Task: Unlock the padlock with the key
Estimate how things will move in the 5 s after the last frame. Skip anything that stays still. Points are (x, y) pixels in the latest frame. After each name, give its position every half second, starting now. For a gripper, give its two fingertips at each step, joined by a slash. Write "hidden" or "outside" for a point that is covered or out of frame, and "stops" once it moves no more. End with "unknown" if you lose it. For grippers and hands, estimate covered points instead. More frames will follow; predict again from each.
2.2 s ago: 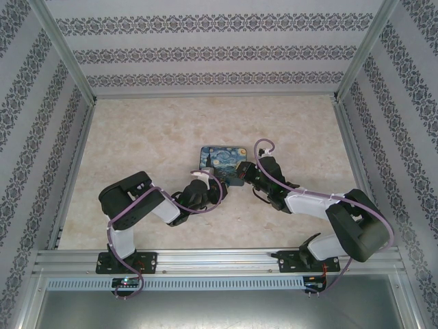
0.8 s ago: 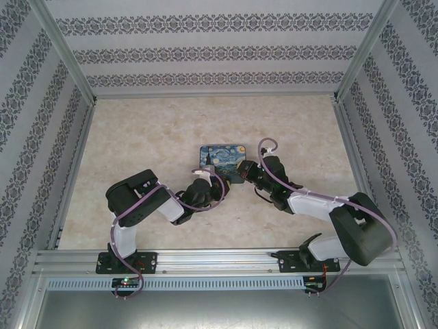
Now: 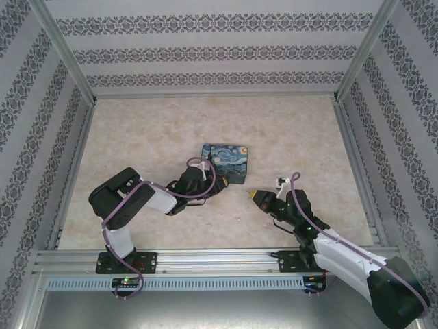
small silver key: (248, 192) (246, 200) (233, 189) (229, 188) (229, 187) stops
robot's right gripper: (251, 193)/(251, 194) (247, 201)/(247, 201) (235, 191)/(236, 191) (232, 191)/(233, 191) (232, 188)/(232, 188) (231, 186)/(231, 186) stops

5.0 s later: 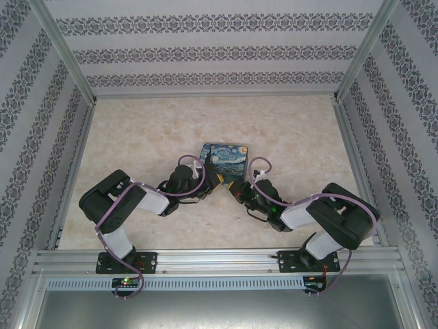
Starry Night tin box: (223, 162) (223, 162) (223, 162) (224, 161) (225, 159) (225, 157) (224, 155) (224, 154) (223, 153) (221, 150) (220, 149)
small blue padlock: (222, 183) (222, 183) (222, 183) (223, 180) (225, 176) (225, 173) (224, 170) (225, 169) (224, 168) (223, 165) (222, 164)
small silver key: (227, 184) (227, 184) (227, 184) (228, 181) (230, 177) (230, 173) (229, 170) (230, 169) (230, 168) (228, 165) (227, 164)
robot's left gripper: (222, 181)/(222, 180) (222, 181)/(222, 180) (222, 181)/(222, 180) (222, 179)/(223, 179) (225, 172)/(225, 171) (225, 170)/(225, 169) (223, 166)/(224, 166) (224, 168)/(224, 167) (224, 165)/(224, 165) (222, 163)/(222, 162) (222, 162)/(222, 161)
robot's right gripper: (229, 185)/(229, 186) (229, 185)/(229, 185) (228, 185)/(229, 185) (229, 183)/(229, 184) (232, 176)/(232, 176) (231, 174)/(232, 174) (230, 169)/(230, 169) (231, 170)/(231, 170) (231, 167)/(231, 167) (228, 164)/(228, 165) (228, 164)/(228, 164)

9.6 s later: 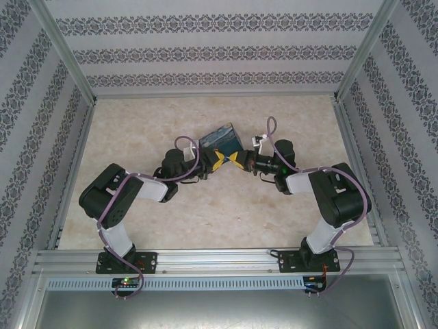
Starry Night tin box: (222, 145) (220, 142) (222, 145) (223, 148) (224, 149) (224, 148) (225, 149) stops
small blue padlock: (224, 160) (223, 158) (225, 161) (226, 164) (227, 166) (227, 166) (228, 168) stops
small silver key: (230, 158) (229, 156) (230, 160) (232, 164) (232, 166) (232, 165) (232, 168) stops
robot's left gripper: (224, 159)/(225, 158) (223, 156)/(223, 156) (225, 163)/(225, 162) (227, 166)/(227, 165) (227, 166)/(227, 165) (226, 166)/(227, 165) (227, 165)/(227, 164) (226, 172)/(227, 172) (227, 172)/(227, 171) (227, 171)/(227, 170) (227, 168)/(227, 168)
robot's right gripper: (229, 157)/(229, 158) (228, 156)/(228, 156) (230, 163)/(230, 164) (232, 166)/(232, 166) (232, 165)/(232, 165) (233, 165)/(233, 165) (233, 164)/(234, 164) (234, 172)/(234, 172) (234, 172)/(234, 172) (234, 170)/(234, 171) (233, 168)/(232, 168)

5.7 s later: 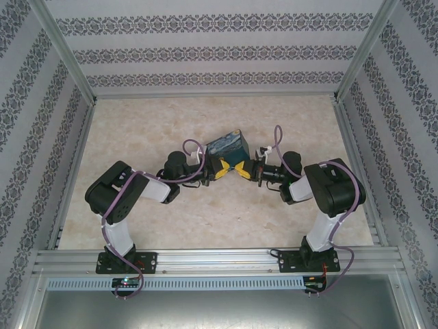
Starry Night tin box: (228, 149) (228, 149) (227, 149) (228, 155) (231, 161) stops
small blue padlock: (230, 169) (229, 168) (228, 168) (229, 175) (231, 182) (231, 182) hidden hidden hidden (229, 182) (228, 182)
small silver key: (235, 168) (234, 167) (231, 167) (232, 175) (232, 185) (232, 186) hidden hidden hidden hidden hidden
robot's left gripper: (229, 168)/(229, 167) (230, 169)/(230, 168) (228, 167)/(228, 166) (230, 175)/(230, 174) (228, 183)/(229, 182) stops
robot's right gripper: (236, 167)/(236, 167) (233, 167)/(233, 168) (231, 165)/(231, 166) (235, 169)/(236, 176) (240, 176)/(243, 184) (239, 184)/(248, 185) (231, 196)/(241, 191) (231, 190)/(240, 186) (233, 186)/(234, 186) (233, 180)/(233, 179) (227, 185)/(235, 182)

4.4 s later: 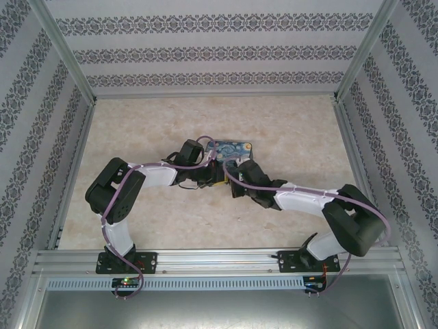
robot's left gripper: (226, 181)/(226, 181) (226, 182)/(226, 181) (226, 182)/(226, 182) (226, 182)/(226, 182) (225, 182)/(226, 181) (225, 182)/(226, 181) (220, 186)/(228, 182) (214, 181)/(229, 175) (199, 173)/(216, 166) (196, 167)/(214, 160) (194, 161)/(213, 156)
robot's right gripper: (234, 182)/(234, 182) (227, 183)/(234, 181) (230, 190)/(239, 186) (229, 186)/(236, 183) (230, 184)/(232, 183) (226, 186)/(235, 183) (234, 181)/(245, 179) (230, 182)/(241, 182) (228, 166)/(239, 167) (233, 176)/(242, 176) (231, 178)/(239, 179)

